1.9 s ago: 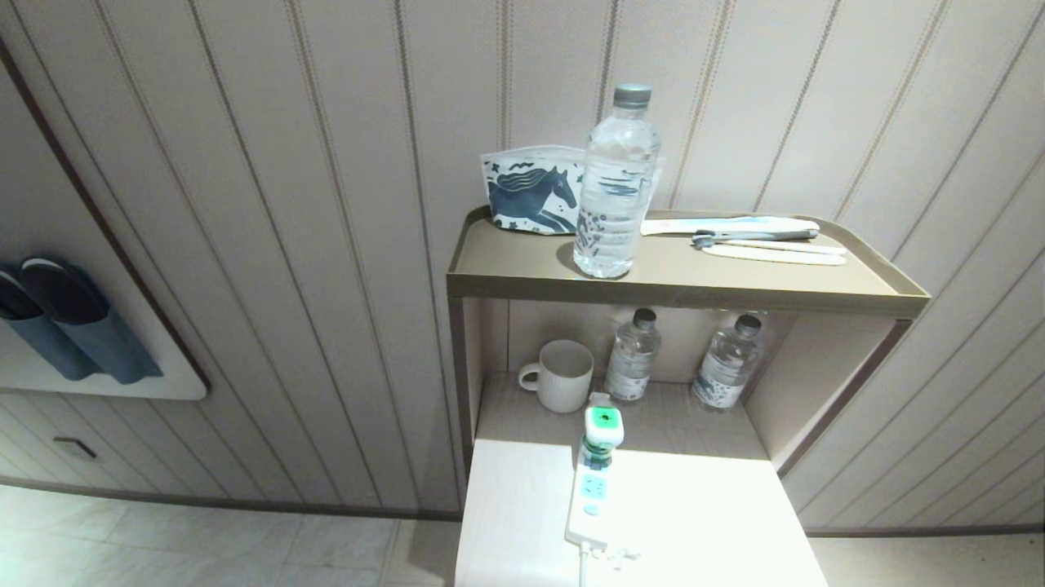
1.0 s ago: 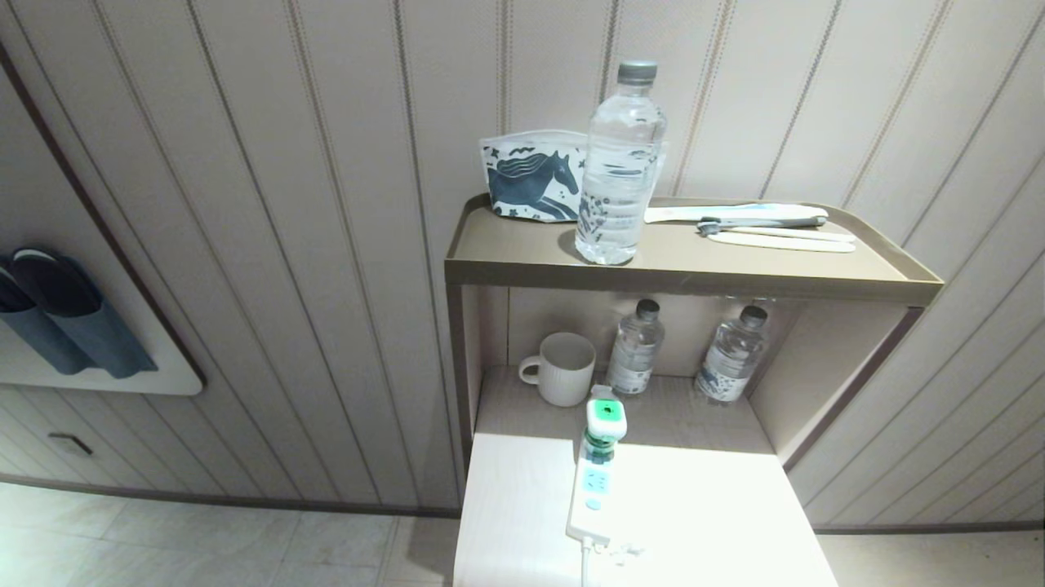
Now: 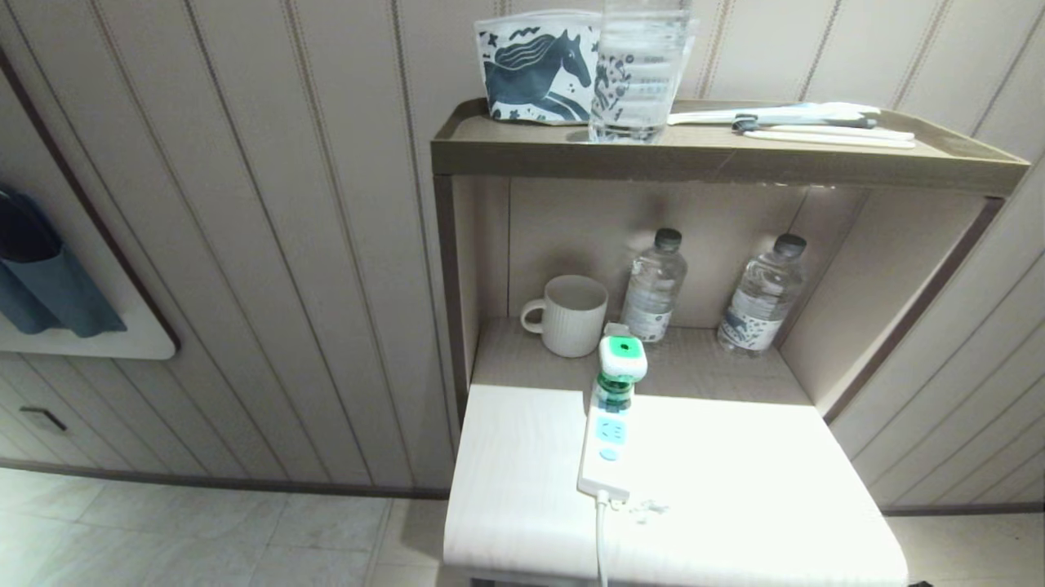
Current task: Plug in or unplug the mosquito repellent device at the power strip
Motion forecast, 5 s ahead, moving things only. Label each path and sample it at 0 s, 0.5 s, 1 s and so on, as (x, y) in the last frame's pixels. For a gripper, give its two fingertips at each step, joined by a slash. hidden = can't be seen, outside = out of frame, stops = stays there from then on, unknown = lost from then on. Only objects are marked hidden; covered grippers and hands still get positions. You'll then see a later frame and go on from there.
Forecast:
green and white mosquito repellent device: (619, 372) (627, 344) stops
white power strip: (609, 437) (616, 414) stops
robot's right gripper: outside outside outside outside (886, 383)/(888, 383) (723, 363)/(780, 353) (640, 322)/(735, 324) (622, 321)/(723, 328) (598, 317)/(700, 319) (597, 327)/(694, 327) (590, 312)/(683, 311)

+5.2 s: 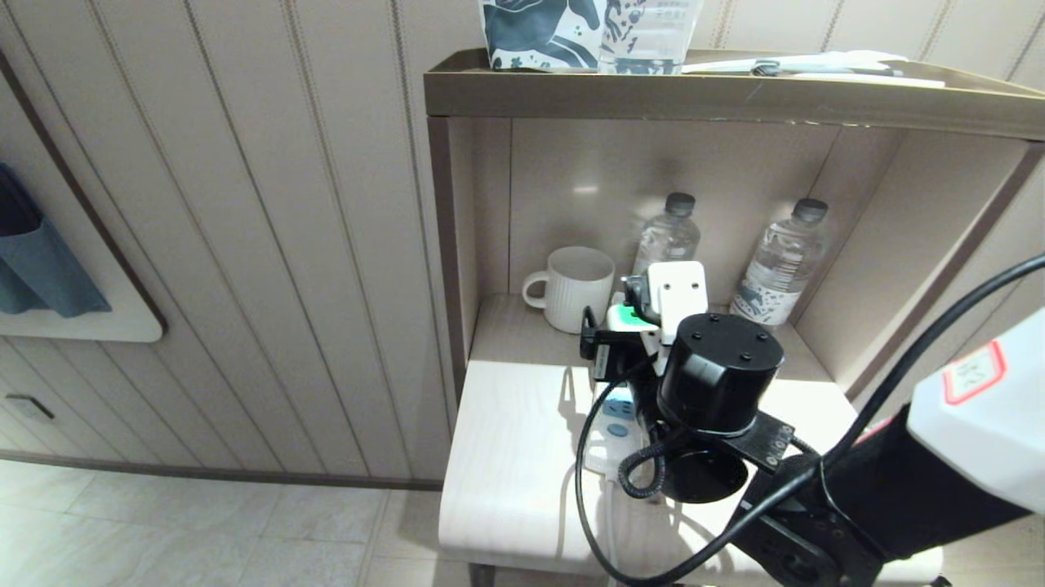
green and white mosquito repellent device: (627, 344) (627, 344) (627, 344) (627, 344) (640, 333) (657, 328) (686, 327) (712, 361) (712, 387) (706, 402) (703, 414)
robot's right gripper: (589, 308)/(682, 308) (583, 304)/(673, 303) (582, 299)/(670, 299) (607, 297)/(653, 297) (618, 286)/(666, 286) (631, 280)/(683, 277) (645, 285)/(702, 277) (664, 315)/(722, 309) (653, 369)/(708, 358) (647, 389)/(701, 377) (643, 400)/(697, 387)

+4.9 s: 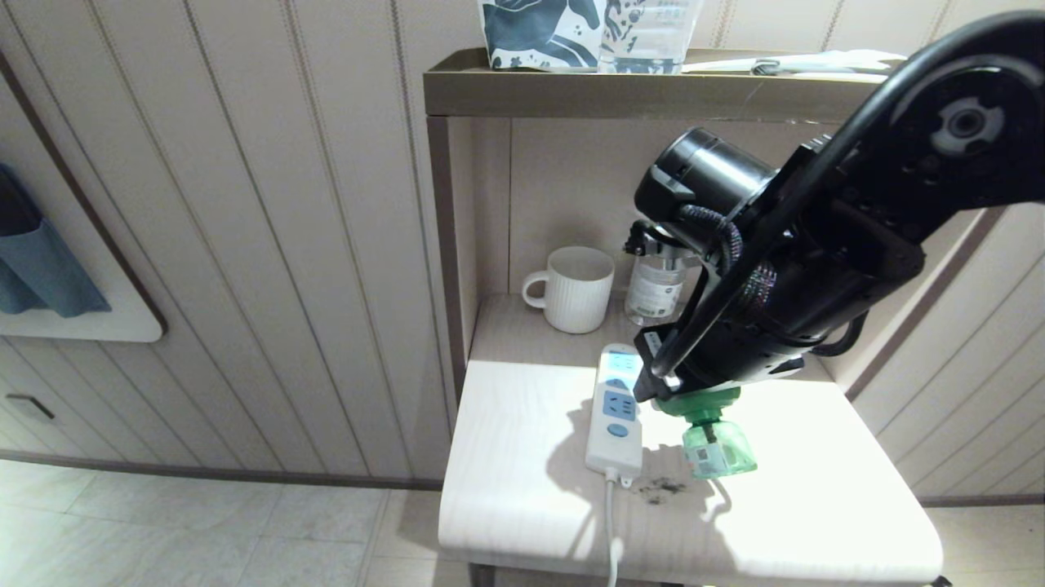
green and white mosquito repellent device: (704, 413) (699, 418) (678, 434) (661, 456) (653, 483) (639, 496) (626, 509) (606, 505) (590, 493) (604, 464) (615, 450)
white power strip: (616, 414) (610, 432) (601, 463) (594, 481) stops
robot's right gripper: (643, 397)/(697, 385) (642, 403)/(695, 391) (626, 423)/(677, 412) (612, 440)/(662, 430) (606, 470)/(658, 464) (599, 474)/(649, 469) (592, 495)/(641, 489) (573, 499)/(621, 497) (558, 481)/(602, 483) (578, 452)/(621, 458) (590, 442)/(631, 449)

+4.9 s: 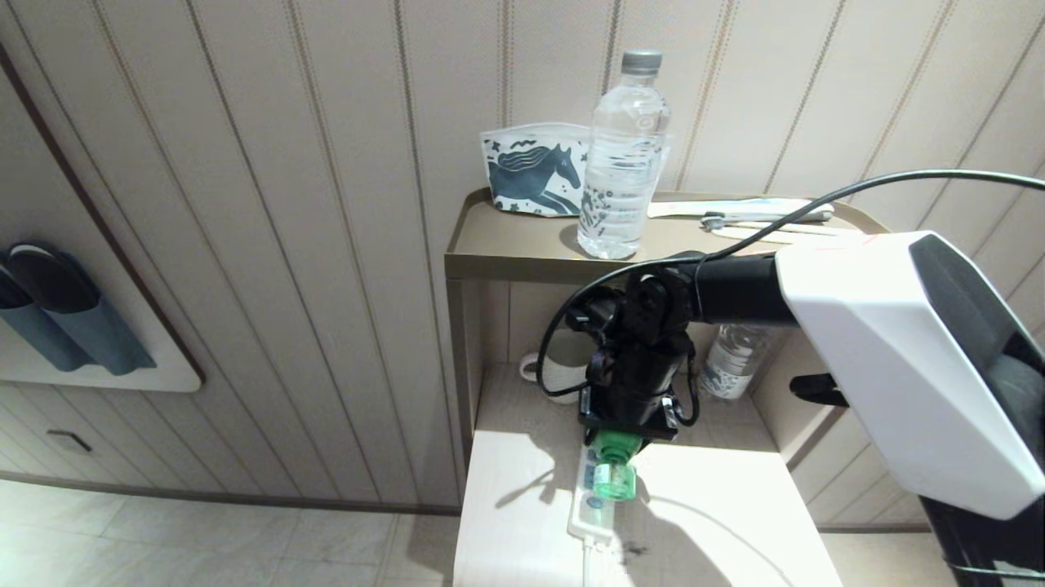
green and white mosquito repellent device: (616, 450) (614, 452) (614, 450) (613, 448) (610, 450) (609, 450) (609, 449) (609, 449) (606, 454) (606, 466) (603, 472)
robot's right gripper: (588, 442)/(630, 449) (590, 443)/(630, 448) (593, 443)/(633, 448) (589, 439)/(628, 444) (587, 444)/(626, 448) (588, 440)/(627, 445) (586, 434)/(625, 438) (586, 441)/(624, 445) (580, 450)/(618, 454) (578, 463)/(618, 467) (577, 468)/(618, 474)

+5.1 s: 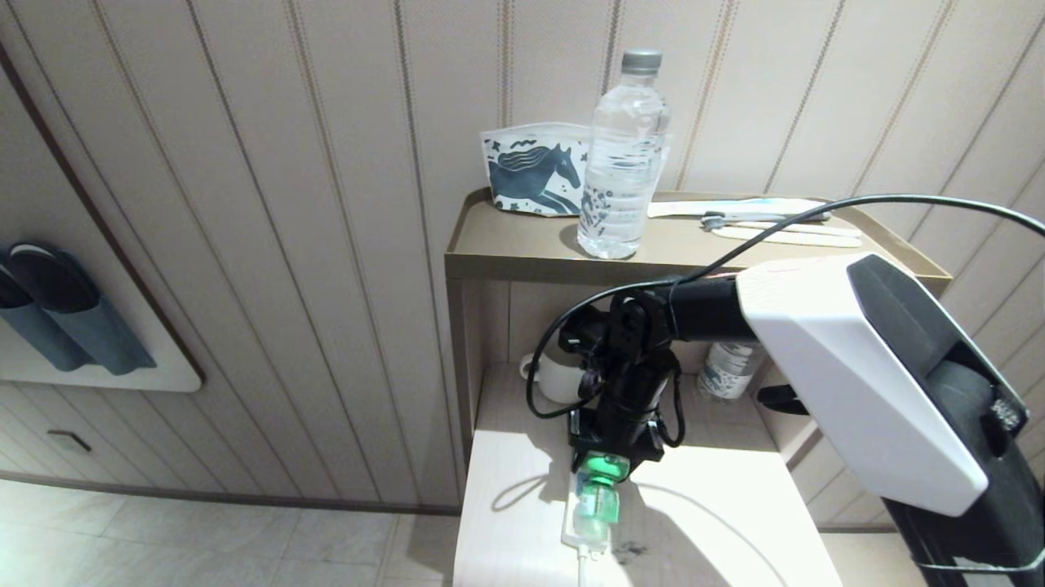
green and white mosquito repellent device: (603, 473) (598, 470) (596, 467) (597, 463) (599, 464) (601, 471) (600, 492) (598, 486) (601, 493) (605, 499) (608, 507)
robot's right gripper: (576, 470)/(617, 477) (567, 468)/(609, 479) (575, 456)/(616, 466) (573, 451)/(613, 460) (573, 455)/(613, 464) (575, 465)/(616, 473) (572, 494)/(616, 498) (572, 478)/(614, 482) (571, 468)/(612, 471) (574, 482)/(615, 485) (583, 506)/(627, 509)

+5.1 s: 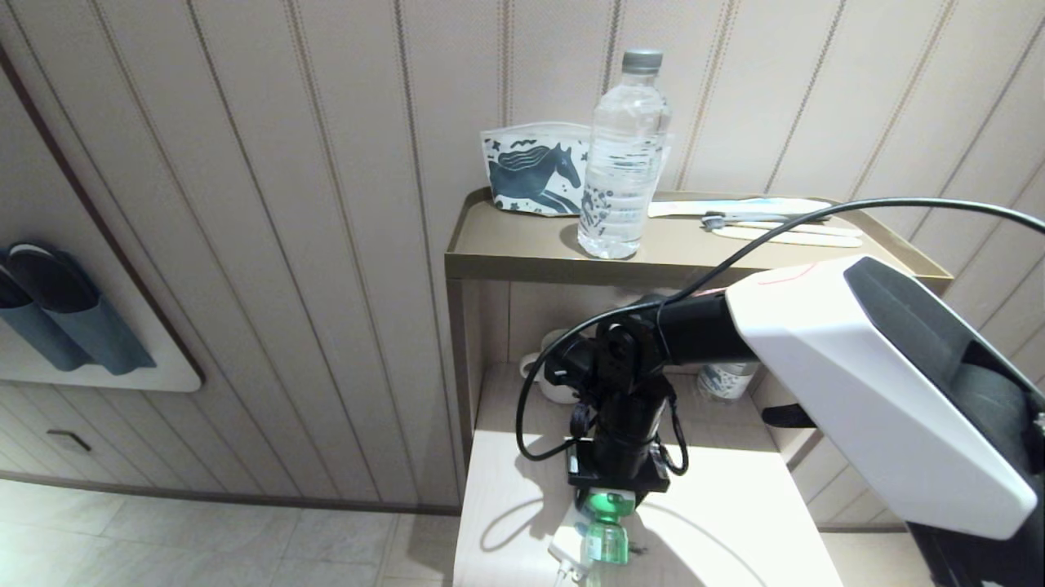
green and white mosquito repellent device: (609, 510) (600, 484) (622, 467) (669, 483) (720, 504) (728, 527) (728, 511) (729, 466) (722, 475) (716, 483) (709, 491)
robot's right gripper: (583, 506)/(627, 509) (572, 477)/(614, 481) (591, 460)/(636, 466) (641, 437)/(690, 440) (683, 489)/(735, 489) (693, 516)/(745, 516) (691, 493)/(739, 498) (700, 442)/(748, 449) (683, 444)/(728, 444) (684, 459)/(728, 457) (683, 458)/(727, 459)

